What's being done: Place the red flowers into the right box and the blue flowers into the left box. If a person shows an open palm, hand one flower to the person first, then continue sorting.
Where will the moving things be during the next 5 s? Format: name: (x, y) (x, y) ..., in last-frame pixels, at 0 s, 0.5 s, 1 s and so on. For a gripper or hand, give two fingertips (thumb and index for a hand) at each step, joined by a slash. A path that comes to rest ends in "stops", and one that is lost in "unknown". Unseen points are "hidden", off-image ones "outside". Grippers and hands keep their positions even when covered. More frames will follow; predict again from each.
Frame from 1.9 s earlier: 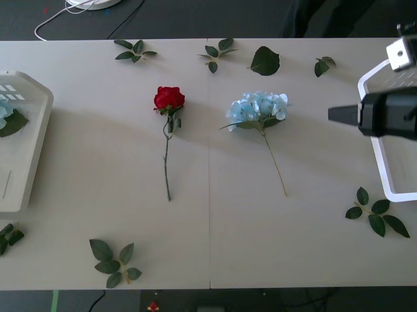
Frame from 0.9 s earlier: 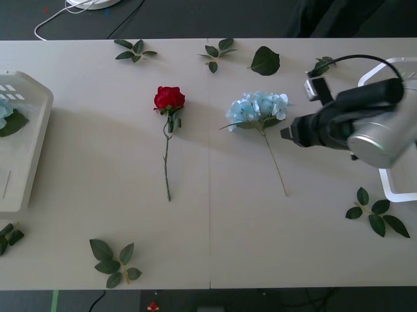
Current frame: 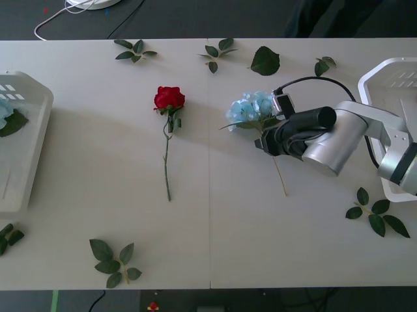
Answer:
blue hydrangea flower: (260, 121) (262, 120) (261, 116) (261, 112) (267, 87) (278, 48) (258, 35) (232, 46) (216, 52) hidden hidden
human hand: outside outside outside outside outside outside outside outside outside (280, 5)/(236, 32) (328, 8)/(312, 33)
robot's left gripper: outside outside outside outside outside outside (46, 33)/(18, 46) (89, 93)/(76, 106) (161, 112)/(150, 127) (169, 114)/(159, 130) (169, 114)/(159, 130)
robot's right gripper: (258, 143)/(288, 134) (260, 137)/(278, 133) (267, 134)/(267, 134) (261, 130)/(261, 130) (260, 110)/(260, 110) (274, 77)/(274, 77) (250, 72)/(250, 72) (230, 78)/(231, 77) (211, 87)/(211, 87) (274, 4)/(274, 4) outside

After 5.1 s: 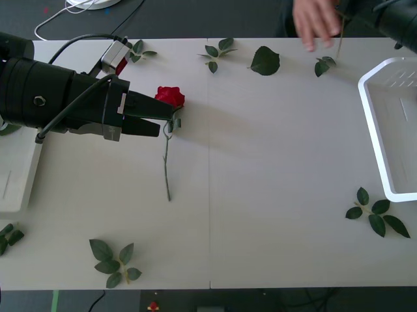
human hand: (339, 8)/(335, 33) (354, 23)/(351, 34) outside outside outside outside outside outside outside outside outside
robot's left gripper: (169, 114)/(159, 130) (169, 114)/(159, 130) (169, 114)/(159, 130) (169, 107)/(160, 126) (174, 107)/(145, 117) (188, 129)/(155, 132) (179, 137)/(150, 136) (175, 142)/(147, 134) (188, 145)/(160, 137) (180, 137)/(163, 129) (169, 132)/(168, 132)
robot's right gripper: outside outside outside outside (334, 18)/(342, 8) (322, 86)/(328, 62) (308, 127)/(315, 100) (307, 133)/(312, 109) stops

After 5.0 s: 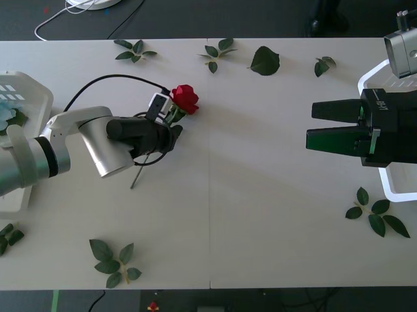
red rose: (170, 121) (167, 93) (158, 52) (192, 39) (220, 33) (241, 33) (251, 35) (251, 36) (251, 36) (250, 39) (246, 50)
robot's left gripper: (169, 132)/(168, 132) (171, 112)/(170, 112) (161, 53)/(161, 53) (198, 55)/(198, 55) (228, 40)/(228, 40) (255, 33)/(254, 33) (259, 41)/(259, 41) (259, 41)/(259, 41) (259, 41)/(259, 41) (259, 41)/(259, 41) (271, 37)/(250, 44)
robot's right gripper: (307, 134)/(311, 110) (307, 134)/(311, 110) (307, 134)/(311, 109) (307, 133)/(311, 109) (309, 131)/(310, 109) (318, 113)/(314, 100) (285, 98)/(281, 91) (256, 98)/(255, 92) (249, 93)/(249, 92) (249, 91)/(249, 91) (249, 90)/(249, 90)

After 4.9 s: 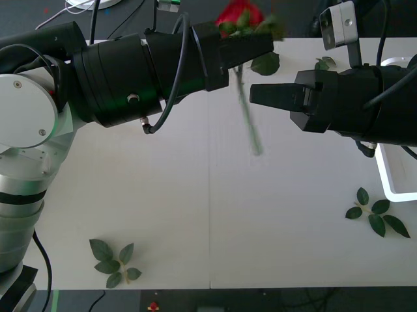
red rose: (245, 51) (248, 45) (248, 45) (248, 45) (248, 45) (248, 45) (248, 45) (246, 45) (227, 56) (189, 83) (151, 110)
robot's left gripper: (268, 38)/(252, 43) (275, 35)/(247, 45) (275, 35)/(247, 45) (275, 35)/(247, 45) (275, 35)/(247, 45) (275, 35)/(247, 45) (275, 35)/(247, 46) (275, 35)/(247, 46) (252, 24)/(229, 39) (163, 31)/(142, 39) (118, 86)/(85, 74)
robot's right gripper: (249, 90)/(249, 90) (251, 82)/(251, 82) (252, 77)/(252, 77) (260, 74)/(257, 78) (328, 79)/(316, 83) (404, 74)/(372, 91) (410, 70)/(372, 88) (367, 63)/(327, 83) (368, 62)/(331, 77) (344, 77)/(326, 74) (339, 87)/(330, 62)

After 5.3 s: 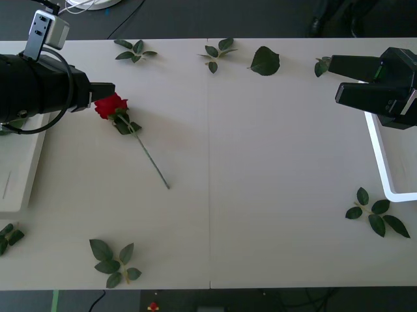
red rose: (128, 126) (130, 125) (130, 125) (130, 125) (130, 125) (130, 125) (130, 125) (130, 125) (130, 122) (148, 96) (133, 46)
robot's left gripper: (110, 87)/(74, 71) (108, 90)/(74, 75) (113, 80)/(85, 101) (121, 101)/(87, 122) (126, 120)/(93, 136) (151, 124)/(121, 139) (161, 137)/(131, 149) (152, 134)/(133, 142) (142, 138)/(142, 138) (157, 111)/(157, 111) (143, 63)/(143, 63)

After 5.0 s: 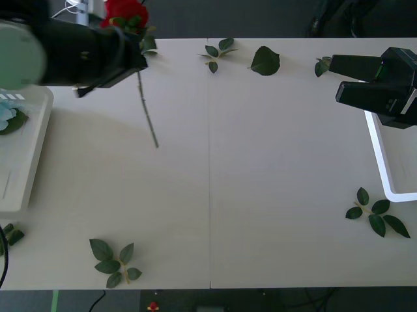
red rose: (133, 46) (134, 30) (206, 23) (264, 18) (272, 17) (280, 16) (280, 15) (279, 14) (279, 13) (283, 11) (334, 8)
robot's left gripper: (143, 63)/(143, 63) (142, 36)/(142, 37) outside outside outside outside outside outside outside outside outside
robot's right gripper: (339, 85)/(331, 61) (341, 83)/(332, 59) (346, 76)/(334, 55) (347, 72)/(334, 54) (316, 78)/(302, 68) (275, 71)/(265, 65) (262, 67)/(257, 64) (259, 64)/(259, 64) (260, 63)/(259, 63) (261, 59)/(261, 59) (308, 50)/(308, 50)

